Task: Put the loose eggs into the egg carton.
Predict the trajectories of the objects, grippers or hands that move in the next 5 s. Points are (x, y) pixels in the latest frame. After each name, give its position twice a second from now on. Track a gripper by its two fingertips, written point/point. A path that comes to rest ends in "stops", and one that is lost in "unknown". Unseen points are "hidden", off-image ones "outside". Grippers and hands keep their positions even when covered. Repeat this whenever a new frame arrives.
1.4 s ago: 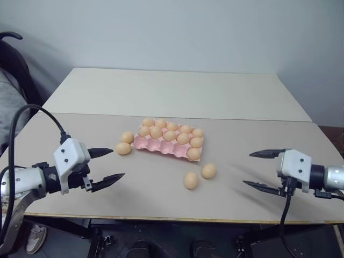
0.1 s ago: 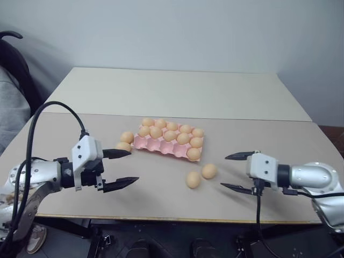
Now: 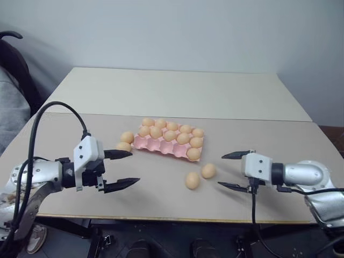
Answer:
brown egg: (209, 171) (212, 169) (216, 167) (210, 153) (178, 143) (178, 148) stops
left gripper: (133, 154)/(140, 178) (132, 156)/(139, 180) (131, 158)/(138, 181) (127, 158)/(135, 181) (122, 157)/(131, 180) (123, 156)/(132, 179) (121, 158)/(128, 183) (118, 159)/(124, 184) (117, 159)/(123, 185) (114, 160)/(121, 186) (113, 159)/(121, 185)
right gripper: (221, 157)/(217, 182) (219, 158)/(216, 178) (217, 158)/(215, 175) (207, 145)/(204, 160) (178, 135)/(174, 151) (186, 137)/(182, 159) (212, 153)/(207, 178) (230, 165)/(224, 192) (215, 163)/(210, 189) (193, 166)/(188, 190) (190, 169)/(187, 189)

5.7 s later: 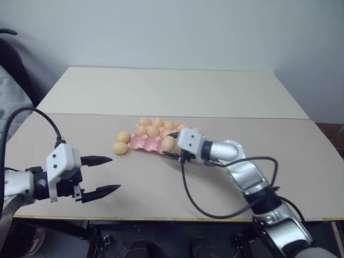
brown egg: (169, 144) (162, 145) (163, 146) (161, 146) (163, 146) stops
brown egg: (120, 148) (119, 149) (119, 149) (118, 149) (120, 148) (122, 147) (122, 147) (124, 146) (134, 142) (145, 138) (152, 143)
left gripper: (112, 160)/(121, 185) (112, 164)/(120, 189) (111, 163)/(120, 187) (109, 163)/(119, 187) (92, 150)/(109, 167) (99, 144)/(116, 156) (114, 143)/(127, 152) (121, 141)/(133, 147) (133, 136)/(144, 144) (145, 132)/(155, 141) (150, 129)/(161, 143)
right gripper: (167, 135)/(162, 152) (164, 133)/(157, 154) (179, 139)/(173, 162) (212, 154)/(207, 181) (211, 153)/(206, 179) (213, 151)/(207, 177) (216, 150)/(208, 176) (218, 151)/(209, 175) (220, 151)/(210, 175) (221, 151)/(211, 175) (225, 150)/(214, 174)

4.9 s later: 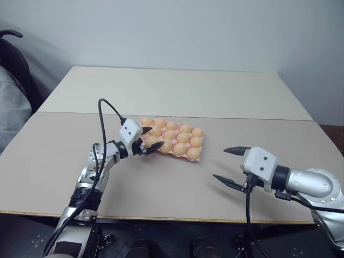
brown egg: hidden (126, 138) (128, 137) (128, 137) (128, 137) (128, 137) (128, 137) (116, 134) (135, 131) (143, 136) (140, 137)
left gripper: (153, 128)/(164, 141) (138, 131)/(150, 149) (104, 145)/(119, 161) (99, 136)/(117, 148) (116, 134)/(131, 147) (124, 129)/(137, 144) (124, 131)/(136, 139) (114, 128)/(126, 134) (134, 125)/(146, 132) (143, 121)/(154, 133) (125, 127)/(136, 142)
right gripper: (223, 150)/(212, 175) (231, 149)/(219, 174) (233, 149)/(223, 175) (233, 149)/(223, 175) (235, 148)/(223, 174) (236, 146)/(224, 171) (236, 145)/(224, 171) (235, 148)/(222, 173) stops

